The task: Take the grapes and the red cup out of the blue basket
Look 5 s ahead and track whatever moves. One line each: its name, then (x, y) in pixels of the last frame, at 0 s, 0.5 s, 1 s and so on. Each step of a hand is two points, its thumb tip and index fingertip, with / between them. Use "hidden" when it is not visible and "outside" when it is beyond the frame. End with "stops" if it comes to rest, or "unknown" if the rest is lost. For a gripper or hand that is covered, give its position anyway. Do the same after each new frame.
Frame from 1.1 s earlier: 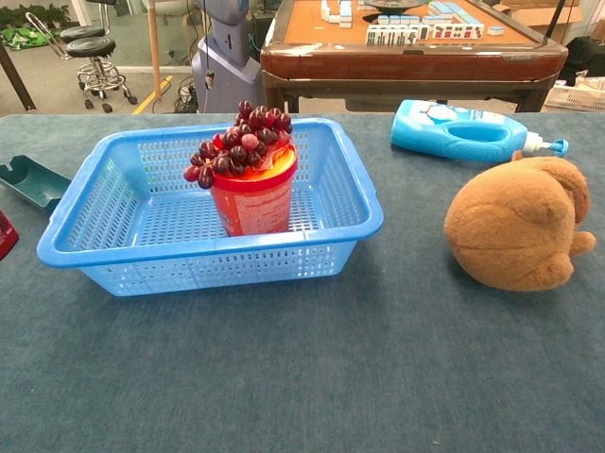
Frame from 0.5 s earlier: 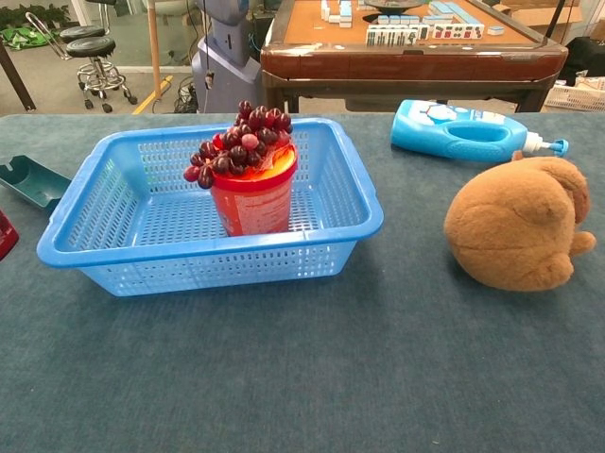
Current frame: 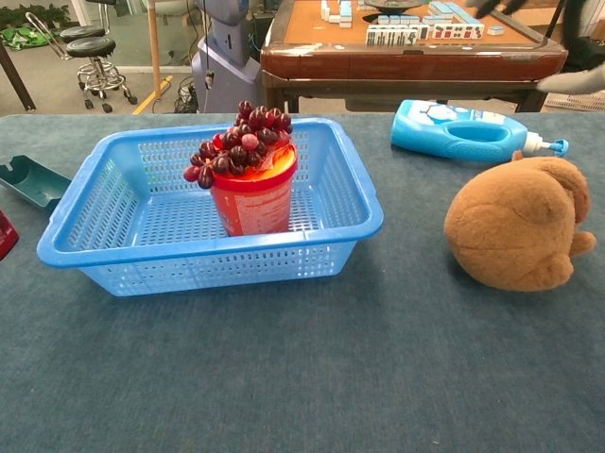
bunch of dark red grapes: (241, 144) (241, 144) (241, 144) (245, 136) (252, 123) (391, 49) (483, 119) (461, 176) stops
white and black robot hand: (538, 86)/(469, 0) (334, 118)/(268, 58) (279, 142)/(215, 93) (265, 147)/(214, 108) (262, 141)/(230, 109) (389, 68)/(370, 35) (473, 125)/(450, 107) (458, 134)/(410, 60) (336, 159)/(290, 75) (281, 193)/(243, 110) (255, 203)/(226, 122)

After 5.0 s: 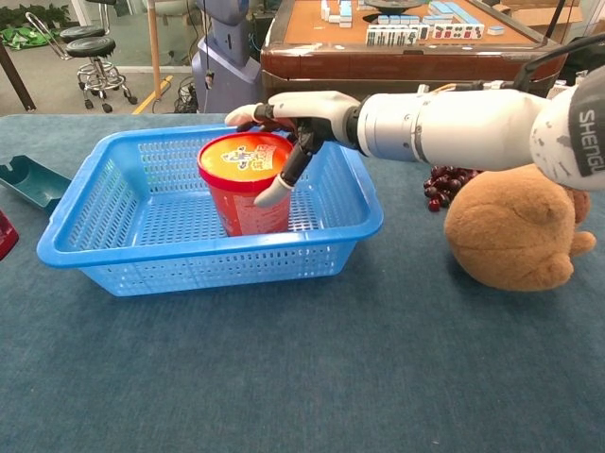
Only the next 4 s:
red cup with yellow lid: (250, 187) (240, 187) (258, 114) (340, 49) (412, 76) (400, 120) (388, 141) (396, 144) (396, 144)
white and black robot hand: (255, 203)/(226, 122) (233, 196)/(217, 134) (253, 112)/(234, 60) (336, 44)/(320, 0) (406, 72)/(399, 24) (393, 110)/(390, 57) (388, 121)/(385, 62) (422, 105)/(414, 28) outside

